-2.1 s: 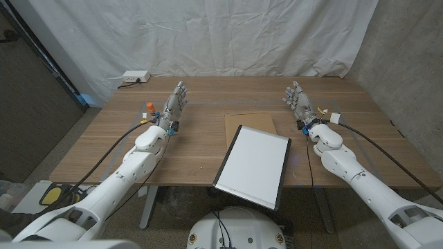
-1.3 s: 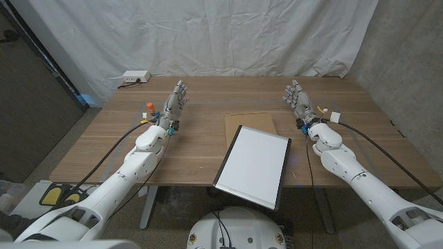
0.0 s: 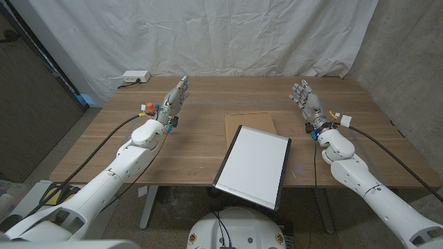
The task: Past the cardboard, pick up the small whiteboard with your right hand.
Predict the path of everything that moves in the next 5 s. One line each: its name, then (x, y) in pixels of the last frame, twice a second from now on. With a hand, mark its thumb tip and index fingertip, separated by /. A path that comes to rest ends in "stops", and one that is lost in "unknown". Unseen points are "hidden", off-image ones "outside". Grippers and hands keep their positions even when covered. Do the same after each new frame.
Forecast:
right robot hand: (307, 88)/(303, 80) (311, 91)/(307, 84) (313, 93)/(309, 85) (317, 95)/(314, 86) (320, 97)/(318, 88) (325, 99)/(322, 89) (330, 102)/(326, 92) (334, 104)/(330, 95) (337, 106)/(332, 96) (338, 108)/(334, 98) (340, 111)/(336, 101)

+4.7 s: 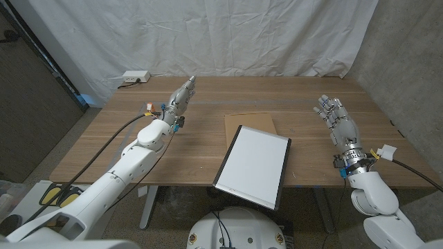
left robot hand: (188, 83)/(194, 76) (189, 83)/(195, 76) (189, 83)/(195, 76) (189, 83)/(195, 76) (189, 81)/(196, 74) (190, 80)/(197, 73) (192, 80)/(199, 73) (194, 79)/(200, 72) (195, 79)/(202, 72) (197, 79)/(204, 72) (199, 79)/(206, 72)
right robot hand: (339, 109)/(335, 99) (341, 113)/(336, 102) (342, 116)/(332, 102) (343, 118)/(328, 101) (345, 118)/(329, 100) (346, 120)/(332, 102) (347, 122)/(334, 104) (346, 125)/(335, 106) (346, 128)/(336, 108) (345, 131)/(337, 111) (339, 135)/(336, 113)

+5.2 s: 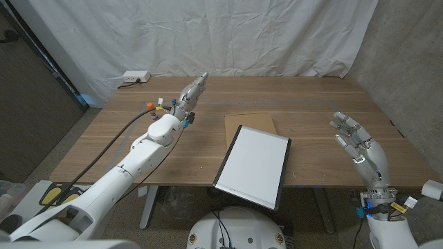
right robot hand: (336, 136)/(336, 114) (334, 139)/(339, 114) (330, 141)/(338, 116) (326, 144)/(336, 118) (321, 147)/(333, 121) (317, 154)/(329, 127) (313, 161)/(323, 134) (309, 166)/(318, 138) (304, 169)/(312, 141) (303, 174)/(309, 145) (304, 180)/(309, 150)

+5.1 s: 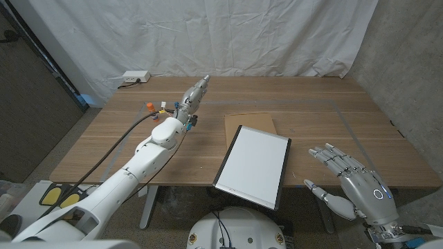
left robot hand: (202, 82)/(209, 75) (201, 82)/(208, 75) (200, 82)/(207, 75) (199, 82)/(206, 75) (197, 83)/(204, 76) (196, 83)/(202, 76) (195, 83)/(201, 76) (194, 83)/(200, 77) (192, 83)/(199, 76) stops
right robot hand: (305, 181)/(309, 151) (303, 183)/(308, 154) (301, 184)/(308, 158) (300, 185)/(307, 162) (300, 178)/(303, 167) (299, 172)/(301, 169) (297, 171)/(300, 173) (296, 172)/(298, 177) (294, 172)/(296, 180) (292, 171)/(294, 182) (289, 171)/(291, 183)

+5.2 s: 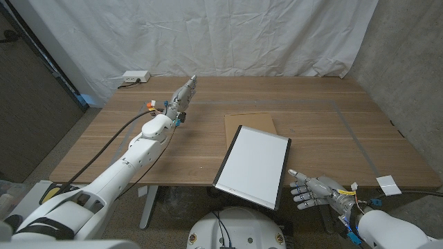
right robot hand: (289, 171)/(290, 184) (285, 171)/(287, 185) (282, 172)/(283, 185) (276, 174)/(280, 186) (272, 176)/(277, 187) (270, 175)/(276, 187) (268, 174)/(274, 187) (266, 176)/(272, 188) (264, 182)/(270, 191) stops

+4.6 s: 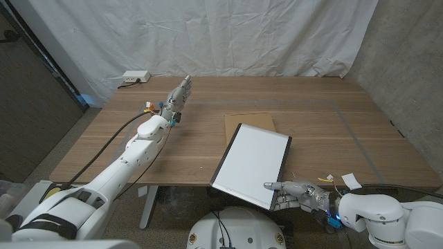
small whiteboard with black edges: (253, 165) (252, 165) (252, 165) (253, 164) (253, 163) (253, 160) (253, 157) (253, 153) (253, 148) (253, 142) (253, 133)
right robot hand: (264, 185)/(268, 191) (265, 185)/(268, 190) (266, 183)/(270, 189) (268, 181)/(270, 186) (268, 178)/(271, 184) (269, 174)/(272, 180) (270, 170)/(273, 176) (271, 166)/(274, 172) (272, 161)/(275, 168) (272, 155)/(275, 162) (273, 148)/(276, 156)

